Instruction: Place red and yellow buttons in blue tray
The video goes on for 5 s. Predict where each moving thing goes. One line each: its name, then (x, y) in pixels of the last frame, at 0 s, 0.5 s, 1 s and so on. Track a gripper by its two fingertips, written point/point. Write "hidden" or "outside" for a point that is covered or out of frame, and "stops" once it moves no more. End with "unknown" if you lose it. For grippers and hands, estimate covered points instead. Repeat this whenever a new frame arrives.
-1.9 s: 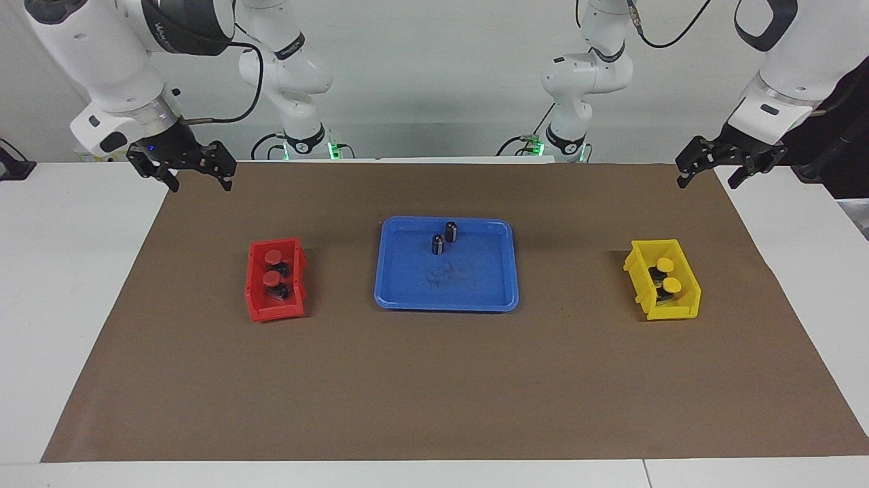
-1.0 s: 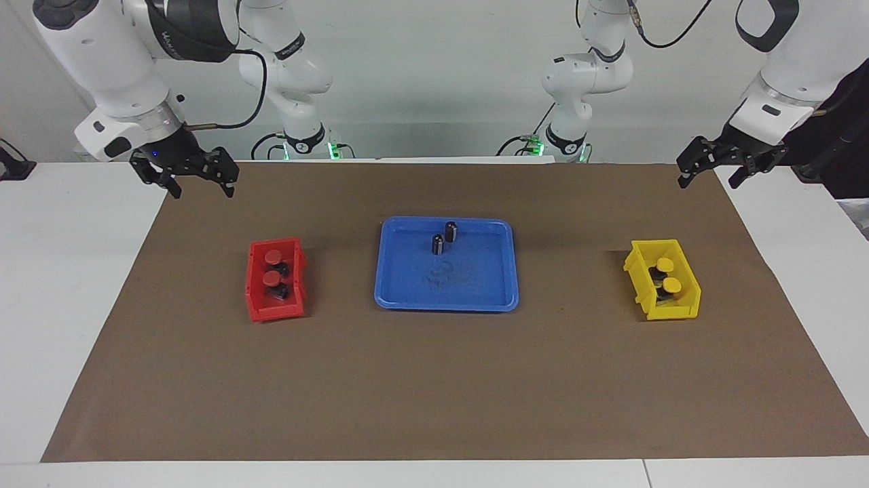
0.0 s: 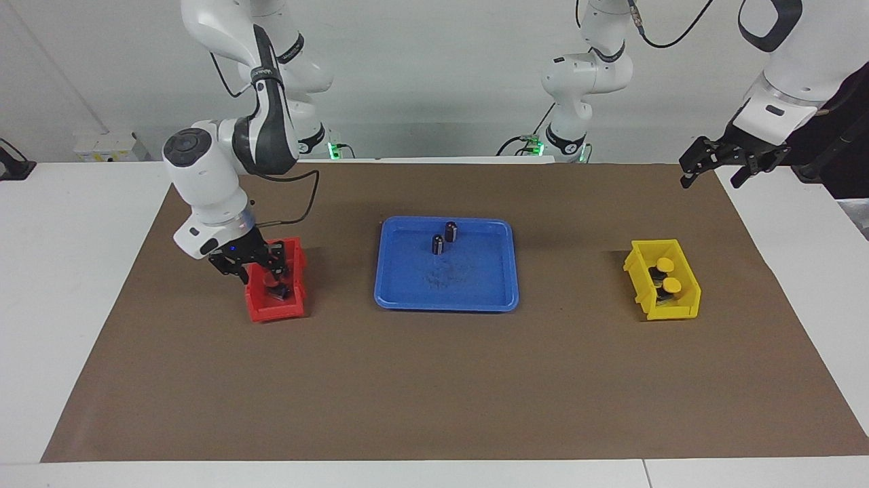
red push button: (276, 285) (276, 285) (276, 285) (280, 281) (295, 269) (380, 263) (434, 265) stops
yellow push button: (668, 290) (668, 290) (668, 290) (668, 290) (668, 290) (668, 290) (668, 290) (668, 290) (669, 291) (671, 292) (625, 279)
robot's left gripper: (688, 184)/(735, 184) (686, 185)/(732, 184) (685, 184)/(731, 183) (683, 182)/(729, 181) (686, 180)/(732, 179) (716, 221)/(760, 219) (692, 278)/(723, 278) (672, 286)/(699, 286) (663, 289)/(688, 289) (684, 288)/(702, 287) (621, 278)/(639, 275)
robot's right gripper: (248, 281)/(277, 279) (254, 285)/(280, 282) (260, 288)/(284, 286) (271, 287)/(288, 285) (273, 271)/(292, 269) (383, 267)/(401, 268) (434, 267)/(450, 269) (432, 273)/(450, 275) (408, 276)/(440, 280) (281, 257)/(319, 256) (252, 263)/(284, 259)

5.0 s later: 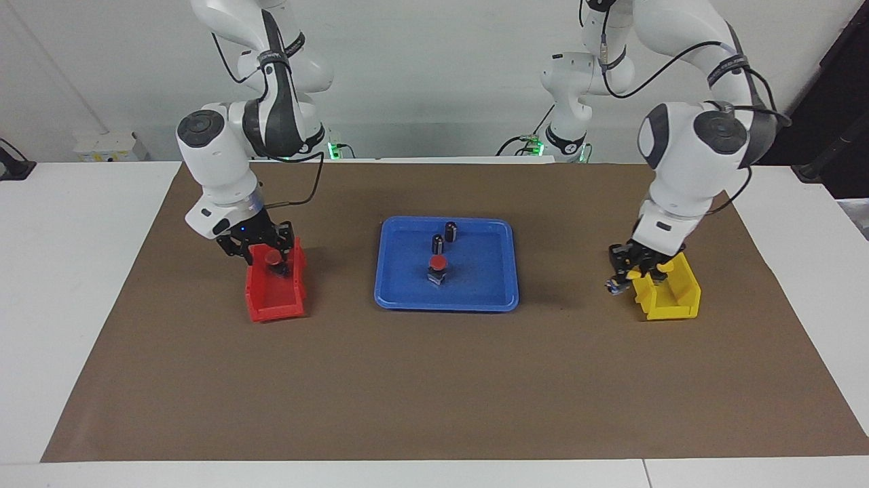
red push button: (277, 263) (277, 263) (277, 263) (276, 263) (284, 262) (320, 261) (377, 262) (399, 267) stops
yellow push button: (625, 279) (510, 271) (472, 271) stops
yellow push button: (661, 270) (661, 270) (661, 270) (661, 270) (661, 270) (661, 270) (661, 270) (661, 270) (662, 270) (667, 267) (649, 257)
robot's left gripper: (621, 278)/(639, 275) (503, 272)/(521, 270) (463, 271)/(479, 270) (463, 271)/(481, 269) (491, 248)/(531, 242) (652, 226)/(697, 225) (678, 252)/(714, 250) (667, 265)/(693, 264) (657, 271)/(681, 269) (665, 273)/(680, 271) (639, 259)/(657, 256)
robot's right gripper: (252, 263)/(284, 259) (258, 266)/(286, 263) (261, 264)/(287, 262) (262, 263)/(284, 261) (261, 262)/(278, 260) (279, 254)/(298, 251) (377, 257)/(395, 257) (390, 263)/(407, 263) (393, 263)/(412, 263) (344, 253)/(384, 258) (226, 199)/(272, 206)

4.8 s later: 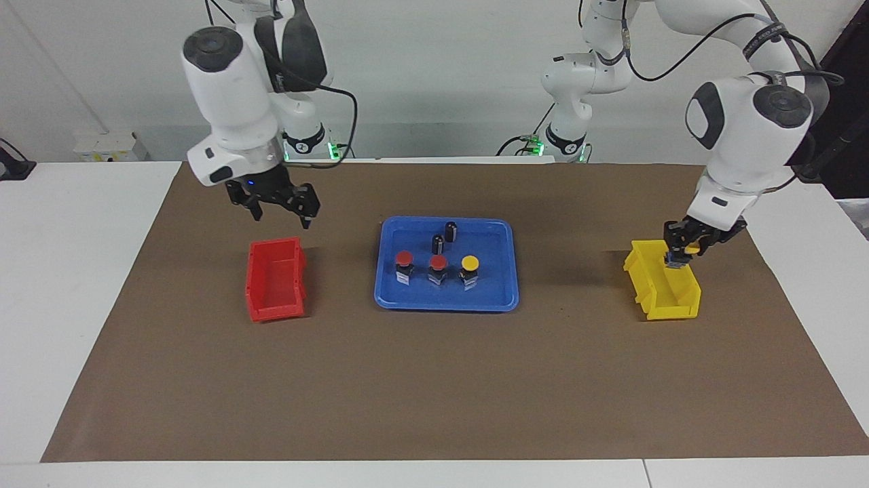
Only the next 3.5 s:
yellow push button: (682, 255) (574, 261) (500, 267) stops
robot's left gripper: (680, 255)/(698, 253) (532, 264)/(548, 261) (495, 269)/(511, 267) (494, 272)/(511, 270) (508, 260)/(544, 256) (608, 239)/(651, 235) (673, 211)/(718, 208) (669, 201)/(715, 199)
robot's right gripper: (263, 219)/(307, 227) (177, 165)/(225, 171) (164, 170)/(211, 177) stops

